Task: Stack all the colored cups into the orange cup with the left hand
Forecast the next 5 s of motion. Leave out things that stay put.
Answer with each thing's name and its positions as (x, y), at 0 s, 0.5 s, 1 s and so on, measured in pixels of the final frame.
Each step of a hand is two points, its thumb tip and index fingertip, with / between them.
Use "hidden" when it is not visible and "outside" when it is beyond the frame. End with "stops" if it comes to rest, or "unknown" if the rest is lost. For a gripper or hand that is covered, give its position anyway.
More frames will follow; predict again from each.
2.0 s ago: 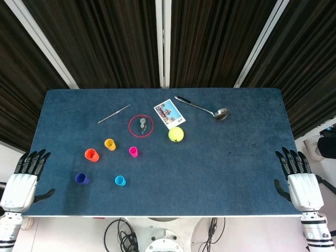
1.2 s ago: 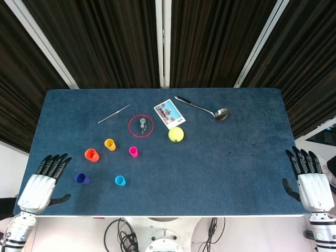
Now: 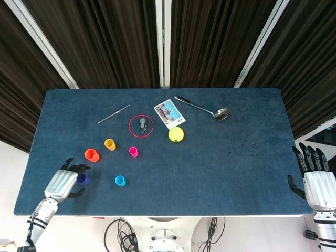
dark blue cup: (82, 179) (82, 179) (82, 179) (80, 170) (82, 153) (86, 150) (89, 152) (90, 153) (91, 154) hidden hidden
left robot hand: (85, 190)/(90, 168) (83, 186)/(88, 171) (82, 184)/(87, 172) (81, 176)/(83, 164) (83, 159)/(85, 147) (88, 156)/(89, 145) (90, 157)/(92, 145) (92, 156)/(96, 141) (100, 150)/(105, 131) (108, 151)/(114, 134) (110, 150)/(114, 137)
right robot hand: (289, 175)/(292, 147) (286, 175)/(289, 147) (285, 176)/(287, 148) (286, 175)/(289, 147) (283, 175)/(286, 147) (284, 174)/(286, 147) (285, 174)/(287, 146) (285, 174)/(287, 147) (285, 175)/(288, 147) (289, 175)/(292, 147) (289, 175)/(292, 147)

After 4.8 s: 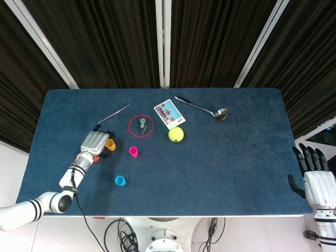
yellow cup: (110, 144) (109, 141) (100, 144) (88, 151) (89, 153) (94, 156) stops
left robot hand: (110, 152)/(115, 138) (111, 147)/(114, 136) (104, 148)/(105, 138) (92, 156)/(93, 146) (93, 157)/(93, 148) (96, 159)/(102, 133) (100, 181)/(109, 157) (111, 193)/(122, 168) (117, 191)/(129, 170) (120, 188)/(129, 172) (122, 186)/(128, 175)

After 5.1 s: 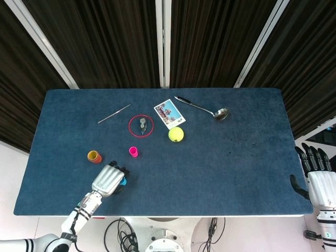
light blue cup: (121, 180) (100, 160) (91, 155) (93, 156) hidden (93, 156) stops
pink cup: (133, 152) (133, 152) (133, 152) (133, 152) (133, 152) (133, 152) (133, 152) (133, 151) (130, 146) (96, 152) (93, 154)
left robot hand: (122, 186)/(128, 175) (103, 165)/(105, 155) (94, 160)/(95, 150) (95, 159)/(99, 141) (111, 159)/(117, 138) (126, 160)/(135, 140) (133, 159)/(140, 144) (135, 155)/(138, 146) (132, 151)/(134, 142) (98, 156)/(100, 147) (96, 158)/(97, 149)
right robot hand: (292, 175)/(295, 147) (290, 176)/(293, 148) (289, 175)/(292, 147) (289, 175)/(293, 147) (288, 175)/(291, 146) (291, 175)/(294, 147) (293, 175)/(297, 147) (293, 175)/(297, 146) (293, 174)/(297, 145) (287, 175)/(289, 146) (286, 176)/(288, 147)

